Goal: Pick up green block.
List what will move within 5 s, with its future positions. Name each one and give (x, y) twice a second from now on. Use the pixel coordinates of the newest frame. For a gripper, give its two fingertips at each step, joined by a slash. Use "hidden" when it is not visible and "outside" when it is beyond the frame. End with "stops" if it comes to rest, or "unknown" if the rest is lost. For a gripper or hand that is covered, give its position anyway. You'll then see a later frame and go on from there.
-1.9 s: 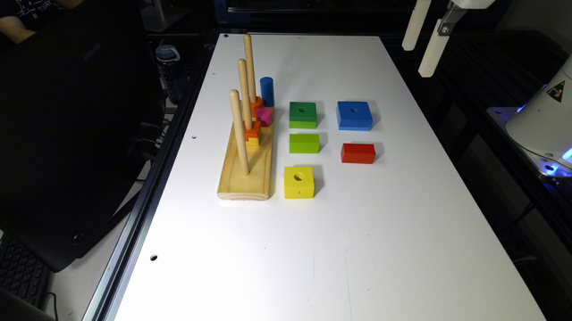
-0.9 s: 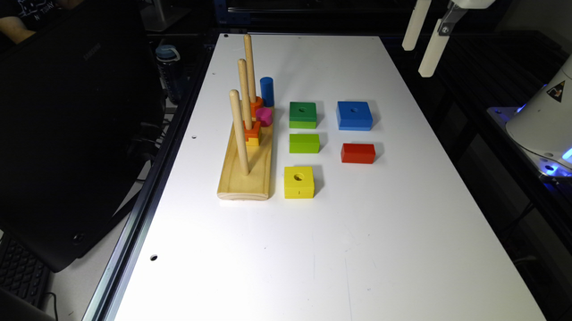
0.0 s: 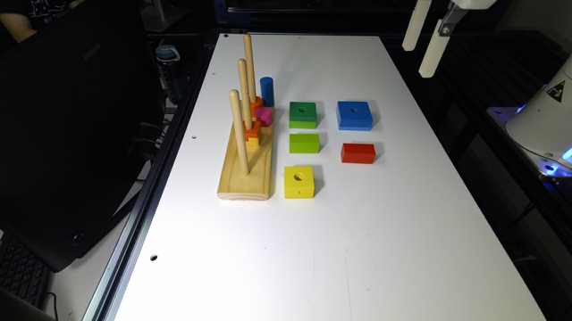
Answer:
white robot gripper: (425, 74)/(408, 48) (419, 70)/(402, 44) (396, 65)/(383, 40) (375, 60)/(365, 36) (357, 56)/(349, 33) (343, 55)/(338, 32) (335, 56)/(330, 33) (327, 57)/(323, 34) (322, 62)/(319, 40) (320, 71)/(317, 48) (319, 80)/(316, 57)

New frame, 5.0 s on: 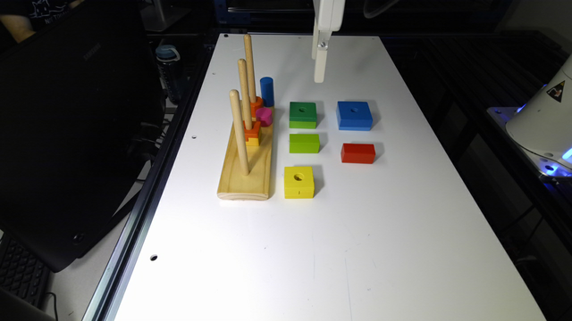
white robot gripper: (319, 80)/(316, 57) (318, 85)/(315, 62) (316, 94)/(313, 70) (314, 107)/(312, 83) (313, 110)/(311, 87) (309, 115)/(308, 92) (307, 119)/(306, 95) (307, 119)/(306, 95) (307, 121)/(307, 97) (303, 131)/(302, 107) (300, 131)/(299, 107)

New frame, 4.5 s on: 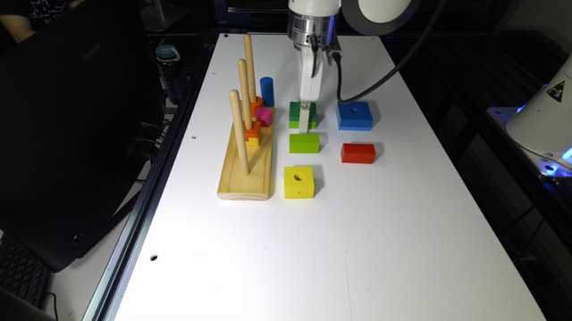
two-tone green square block with hole: (303, 115) (303, 115) (303, 115) (303, 115) (303, 115) (303, 115) (303, 115) (302, 113) (301, 110) (303, 100) (305, 82)
white robot gripper: (303, 131)/(302, 107) (300, 131)/(299, 107) (296, 131)/(297, 108) (294, 131)/(295, 108) (294, 131)/(295, 109) (294, 131)/(295, 110) (294, 131)/(295, 110) (294, 129)/(294, 108) (292, 126)/(293, 104) (294, 115)/(294, 94) (295, 98)/(295, 78)

